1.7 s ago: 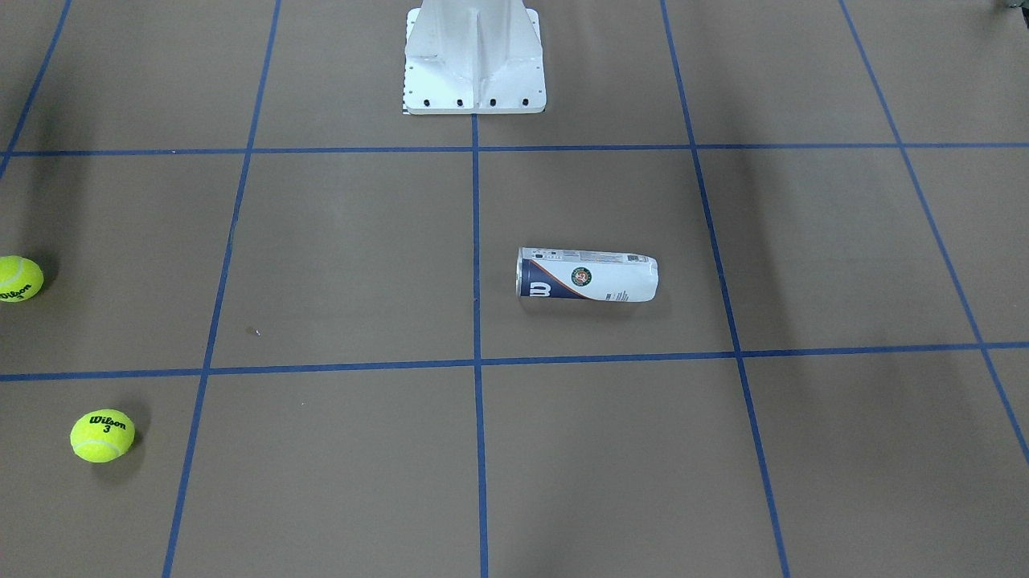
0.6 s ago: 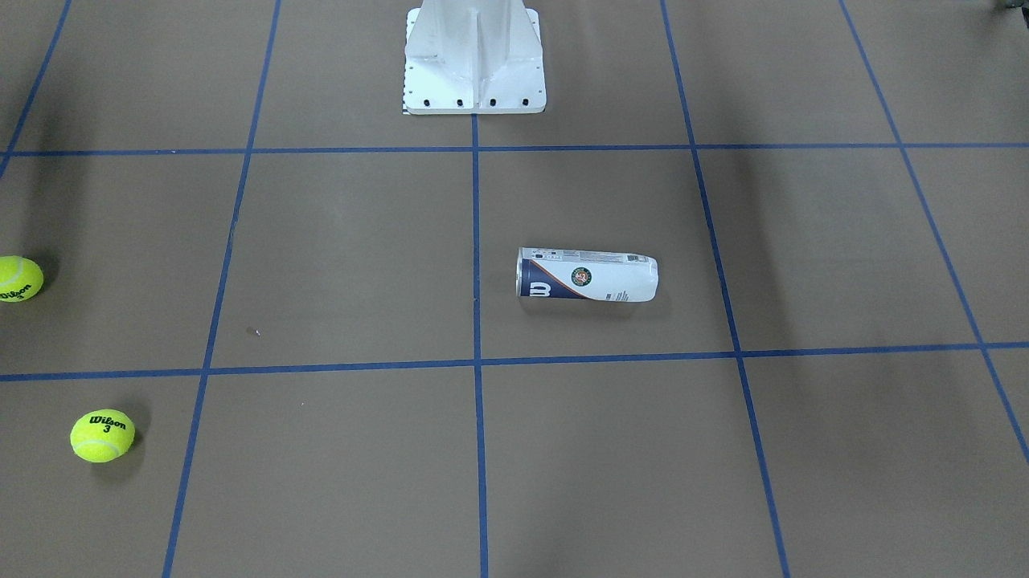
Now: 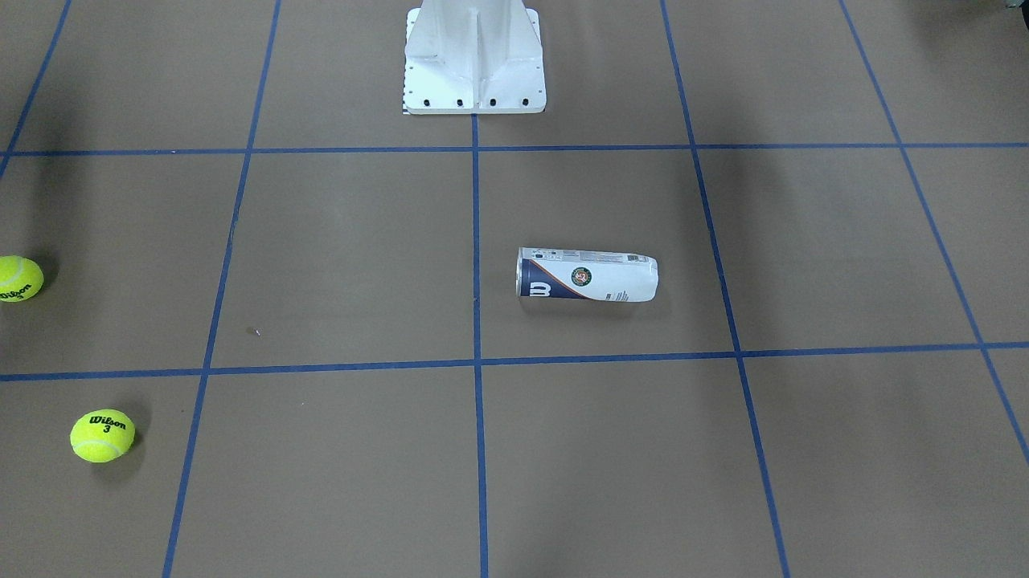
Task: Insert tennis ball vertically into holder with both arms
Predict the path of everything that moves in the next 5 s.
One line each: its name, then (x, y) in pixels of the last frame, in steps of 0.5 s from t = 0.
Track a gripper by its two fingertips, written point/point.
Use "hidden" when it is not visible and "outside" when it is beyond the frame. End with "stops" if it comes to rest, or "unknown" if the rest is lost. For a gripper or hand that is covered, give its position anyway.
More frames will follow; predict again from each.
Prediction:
robot's left gripper: outside outside outside outside/(997, 242) (920, 293)/(856, 248) (734, 295)/(691, 240) (620, 274)/(592, 216) (550, 281)/(532, 228) (545, 293)/(536, 243) (527, 292)/(522, 244) (527, 296)/(521, 249)

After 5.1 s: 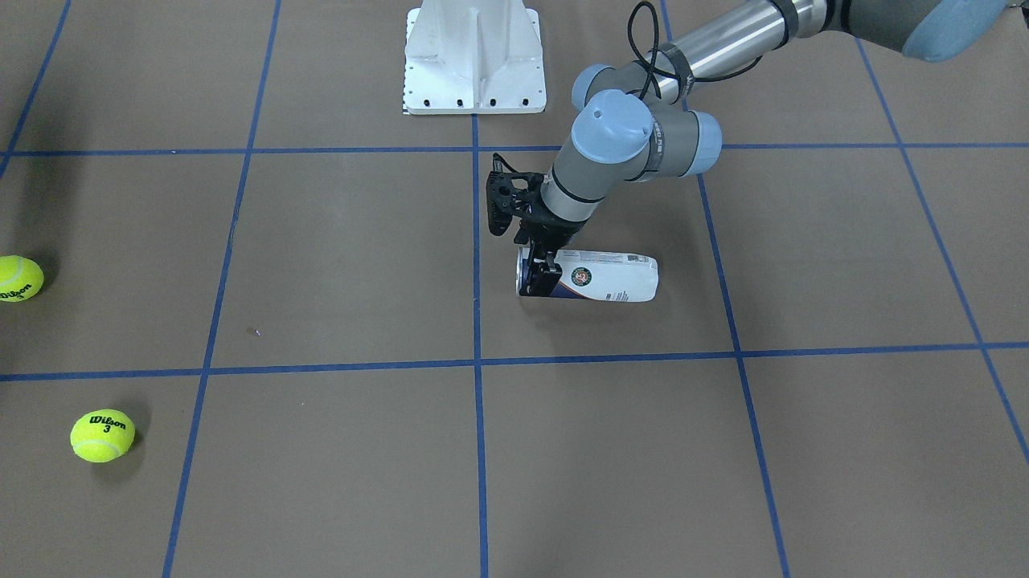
white and blue tennis ball can: (587, 276) (587, 276) (587, 276) (587, 276) (587, 276) (587, 276) (587, 276) (587, 278) (567, 264) (532, 240) (494, 224)
robot's left gripper: (528, 298)/(523, 251) (527, 296)/(521, 250) (520, 300)/(515, 253) (517, 301)/(512, 257) (517, 301)/(512, 259) (519, 303)/(514, 257) (521, 304)/(516, 258) (521, 303)/(516, 265) (499, 285)/(496, 245) (452, 245)/(447, 202) (408, 177)/(404, 130)

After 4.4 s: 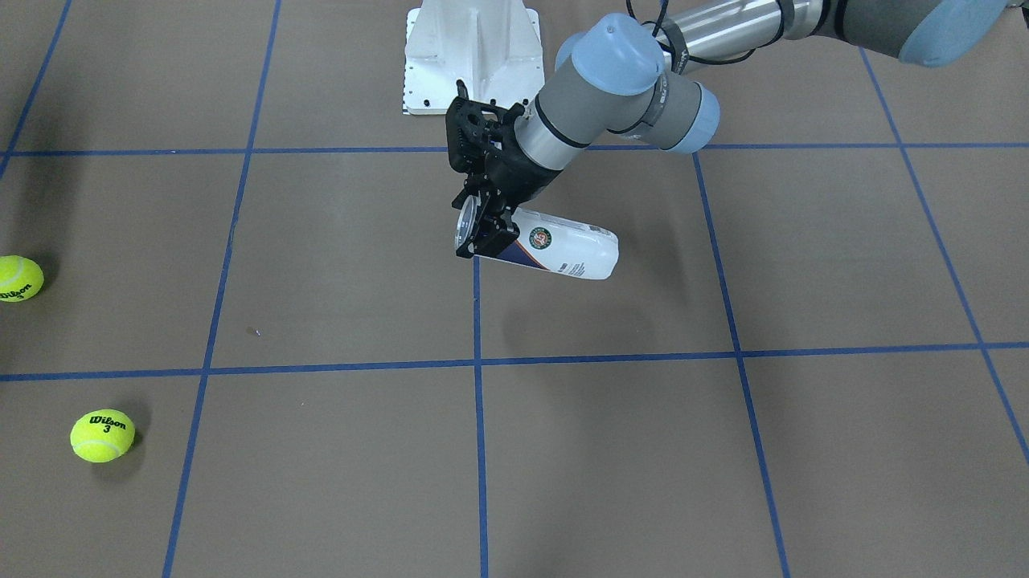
white and blue tennis ball can: (539, 242) (501, 227) (463, 212) (425, 196) (449, 212) (477, 229) (473, 228) (470, 227) (466, 226) stops
robot's left gripper: (462, 254)/(457, 211) (412, 187)/(408, 140) (405, 160)/(399, 112) (405, 181)/(387, 127) (461, 217)/(436, 163) (480, 242)/(453, 190) (477, 246)/(451, 196) (474, 242)/(447, 188) (478, 242)/(449, 182) stops

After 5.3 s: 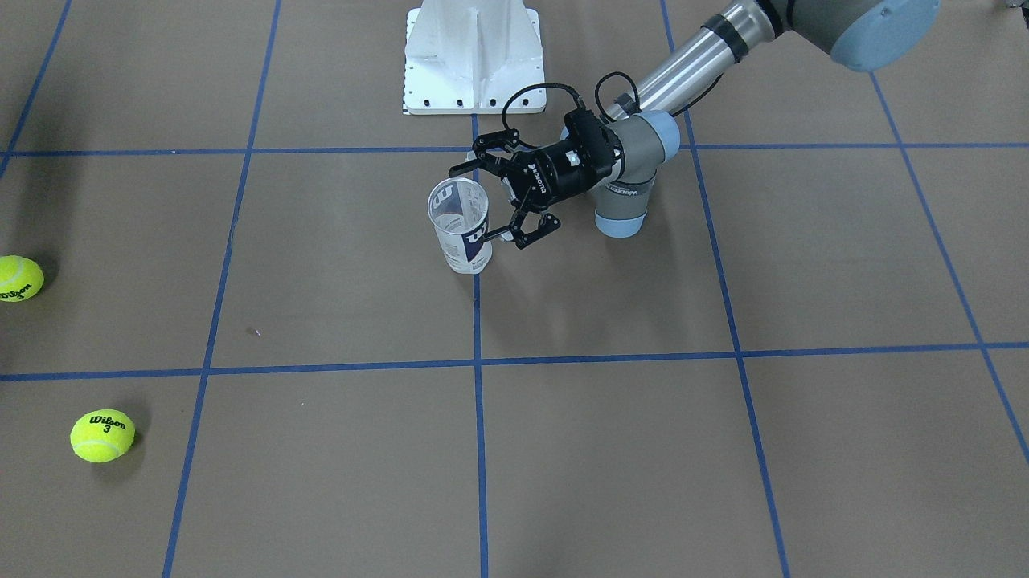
robot's left gripper: (480, 236)/(451, 175) (481, 235)/(452, 173) (482, 218)/(454, 154) (516, 221)/(490, 159) (525, 232)/(506, 174) (516, 218)/(505, 164) (502, 215)/(493, 162) (487, 216)/(479, 162) (480, 216)/(472, 163) (458, 216)/(449, 165) (448, 215)/(440, 171)

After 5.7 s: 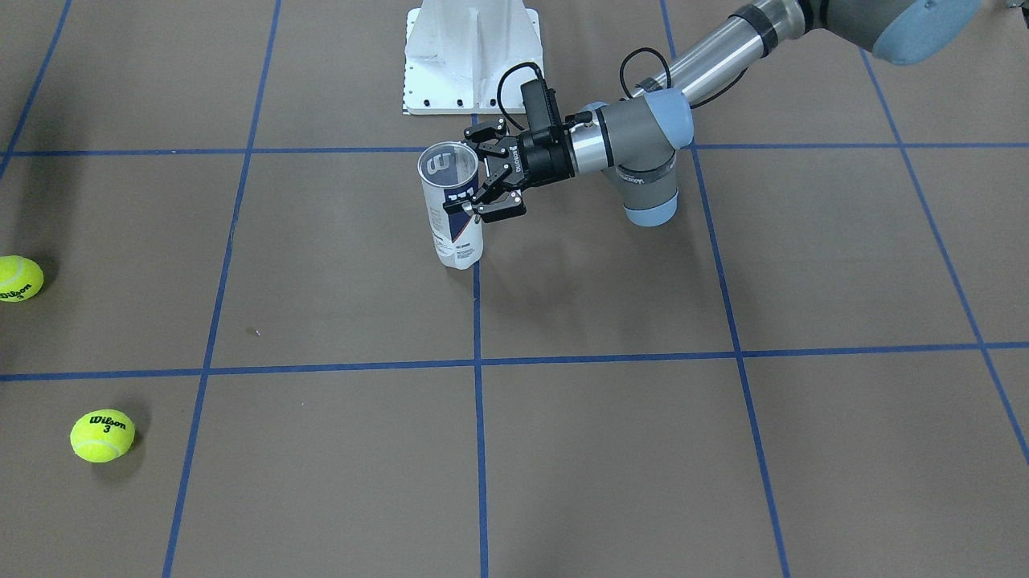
yellow tennis ball: (16, 279) (16, 279) (16, 279) (16, 279) (16, 279) (16, 279) (17, 279) (57, 261) (98, 243) (138, 225) (276, 171)
robot's right gripper: outside outside outside outside (5, 282)/outside (27, 287)/outside (36, 289)/outside (33, 293)/outside (68, 278)/(25, 285) (145, 237)/(108, 250) (284, 154)/(250, 169)

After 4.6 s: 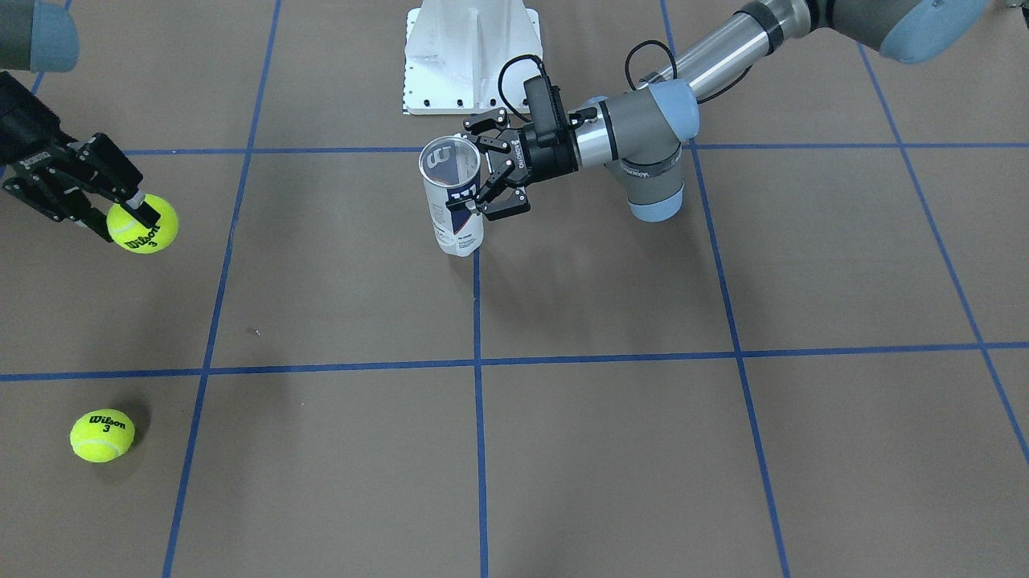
yellow tennis ball: (143, 223) (294, 164) (410, 123) (443, 128) (445, 131) (442, 133) (444, 133) (447, 137) (450, 140) (455, 171) (460, 201)
robot's right gripper: (156, 228)/(121, 242) (304, 146)/(269, 161) (442, 119)/(401, 131) (465, 131)/(424, 137) (459, 139)/(417, 143) (458, 139)/(416, 143) (458, 140)/(417, 144) (461, 140)/(420, 144) (467, 140)/(421, 144) (474, 133)/(413, 139) (448, 146)/(383, 152)

